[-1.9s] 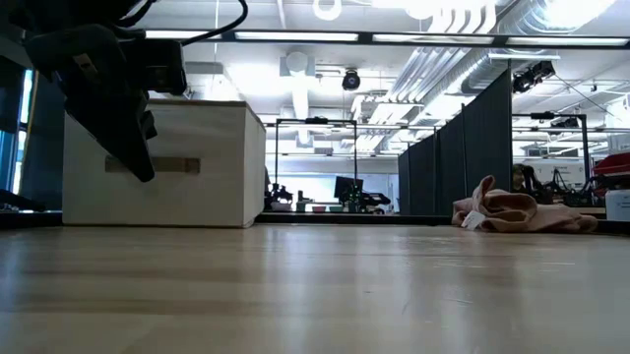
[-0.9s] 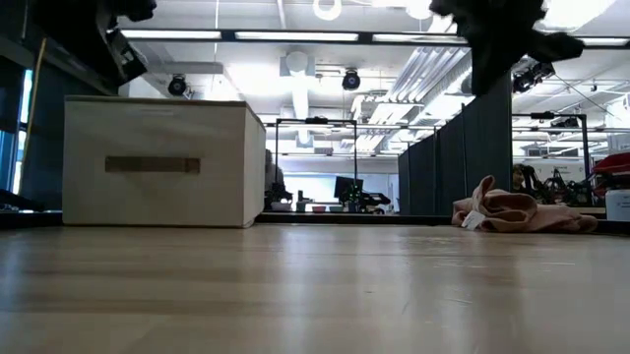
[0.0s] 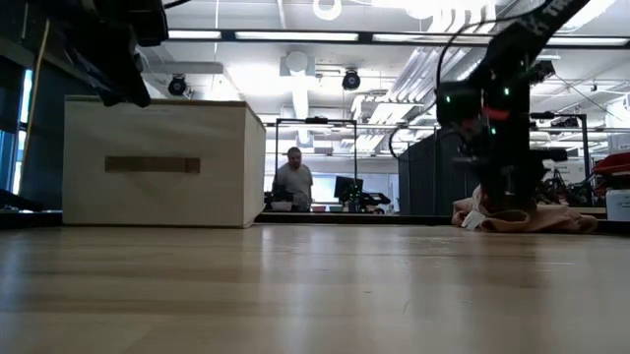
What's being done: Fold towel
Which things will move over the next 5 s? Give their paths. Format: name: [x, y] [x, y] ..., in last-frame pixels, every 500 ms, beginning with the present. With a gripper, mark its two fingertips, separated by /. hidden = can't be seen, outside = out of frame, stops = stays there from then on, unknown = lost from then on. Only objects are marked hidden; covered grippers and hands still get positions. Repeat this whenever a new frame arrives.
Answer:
pink checked towel: [520, 213] [457, 172] [394, 131] [372, 144] [413, 181] [424, 196] [425, 202] [416, 182] [341, 160] [374, 168] [438, 185]
left gripper: [108, 105]/[146, 106] [118, 107]/[156, 111] [127, 108]/[165, 115] [131, 109]/[171, 118] [132, 109]/[171, 118] [143, 120]/[173, 122] [136, 128]/[157, 124] [125, 124]/[146, 125] [133, 125]/[158, 131] [153, 124]/[185, 128] [175, 124]/[215, 122]
right gripper: [494, 209]/[524, 209] outside outside outside [546, 97]/[554, 96] [454, 86]/[483, 83] [341, 128]/[390, 113] [309, 82]/[329, 78] [383, 17]/[395, 18] [452, 33]/[462, 32] [516, 68]/[523, 64]

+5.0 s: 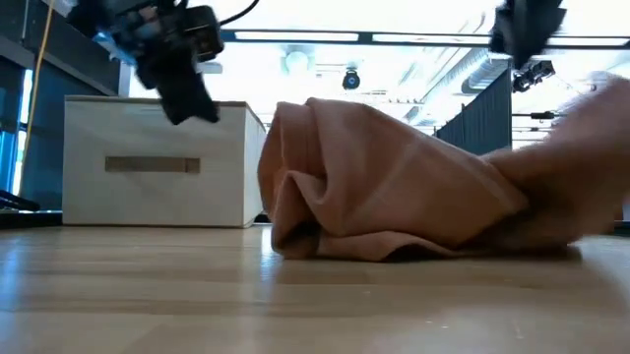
pink checked towel: [438, 185] [438, 188] [438, 189] [438, 189] [438, 189] [438, 188] [435, 177] [421, 167] [394, 160] [376, 159] [342, 136]
left gripper: [175, 124]/[215, 122] [185, 132]/[230, 129] [239, 105]/[288, 96] [333, 100]/[377, 101] [335, 152]/[374, 152] [320, 177]/[330, 177] [305, 100]/[313, 98] [258, 51]/[265, 48] [199, 45]/[207, 43] [193, 41]/[200, 39] outside
right gripper: [516, 68]/[523, 64] [448, 120]/[460, 117] [466, 116]/[493, 107] [541, 34]/[576, 34] [554, 19]/[581, 20] [554, 32]/[571, 29] [515, 60]/[533, 68] [469, 89]/[499, 105] [431, 114]/[469, 130] [420, 134]/[437, 136] outside

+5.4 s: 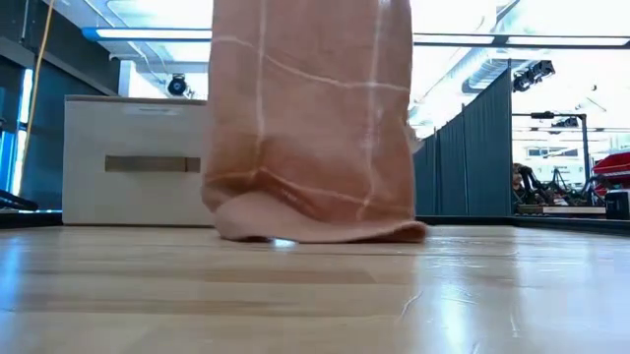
pink checked towel: [311, 113] [337, 124] [363, 136] [364, 133] [327, 110] [268, 108] [222, 113] [271, 154] [265, 174] [273, 202] [276, 210]
left gripper: outside outside outside [258, 3]/[266, 1] outside outside outside [102, 35]/[114, 34] [63, 72]/[73, 71] [30, 81]/[39, 79] [20, 83]/[30, 81]
right gripper: outside outside outside [521, 81]/[530, 79] outside outside outside [425, 42]/[434, 40] [430, 98]/[440, 96] [578, 97]/[591, 99] [533, 176]/[556, 177]

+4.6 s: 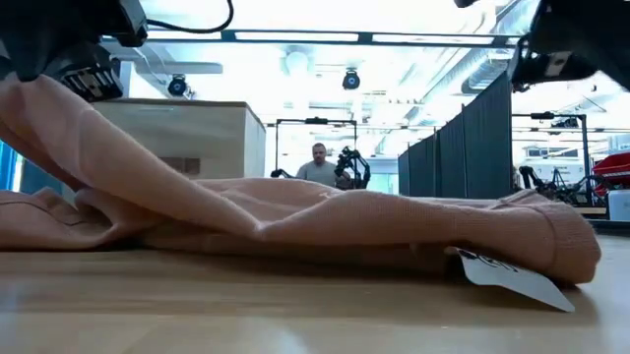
pink checked towel: [276, 208] [276, 210] [279, 207] [283, 192] [294, 179] [306, 185] [310, 189] [310, 189] [308, 182] [306, 176] [304, 159]
left gripper: [24, 81]/[33, 79] [19, 84]/[29, 82] [19, 84]/[29, 82] [68, 83]/[78, 81] [130, 86]/[139, 84] [141, 123]/[153, 121] [122, 152]/[140, 151] [87, 162]/[110, 162] [106, 129]/[124, 128] [126, 96]/[138, 94] [138, 76]/[146, 74]
right gripper: [615, 93]/[628, 96] [512, 197]/[537, 197] [500, 195]/[518, 194] [492, 138]/[503, 136] [519, 78]/[528, 76] [528, 78]/[536, 76] [520, 80]/[528, 78] [519, 80]/[527, 78] [499, 65]/[508, 63] [480, 50]/[489, 48] [469, 41]/[477, 39]

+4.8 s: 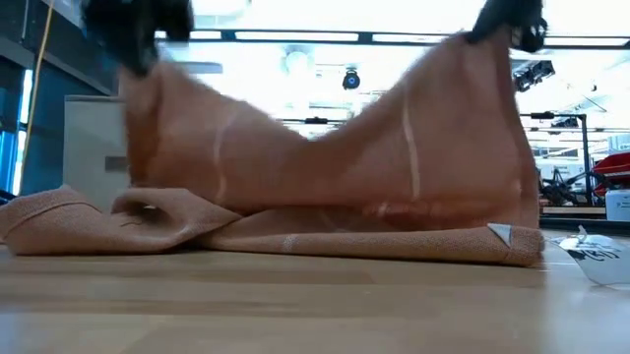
pink checked towel: [305, 172] [302, 140] [300, 109] [293, 72] [126, 29] [218, 133] [346, 224] [345, 222] [341, 216] [324, 214] [320, 204]
left gripper: [138, 76]/[146, 74] outside outside outside outside outside [228, 62]/[235, 61] [164, 70]/[172, 69] [80, 72]/[88, 70] [0, 45]/[8, 41] outside
right gripper: [469, 41]/[477, 39] outside outside outside outside outside [483, 47]/[490, 45] [539, 29]/[548, 27] [596, 12]/[605, 8] outside outside

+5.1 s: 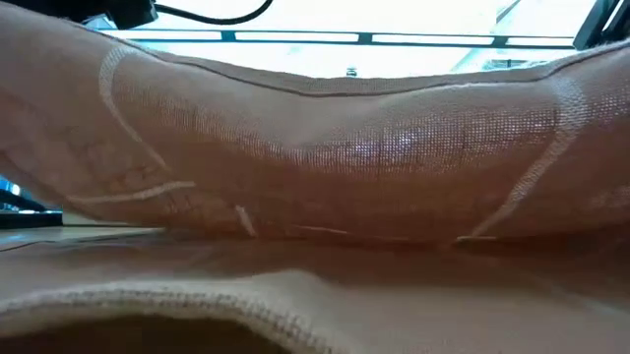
pink checked towel: [320, 202] [315, 256] [315, 275] [315, 275] [315, 264] stops
left gripper: outside outside [85, 164]/[94, 157] [144, 224]/[154, 224] [130, 220]/[140, 220] [138, 220]/[147, 220] [145, 219]/[155, 219] [151, 219]/[159, 219] [147, 219]/[156, 219] [144, 219]/[153, 219] [131, 218]/[141, 218]
right gripper: outside outside [605, 90]/[615, 87] [530, 229]/[543, 227] [477, 234]/[485, 233] [479, 205]/[487, 202] [481, 176]/[489, 172] [485, 155]/[493, 150] [489, 171]/[498, 168] [468, 212]/[480, 210] [478, 227]/[487, 226]

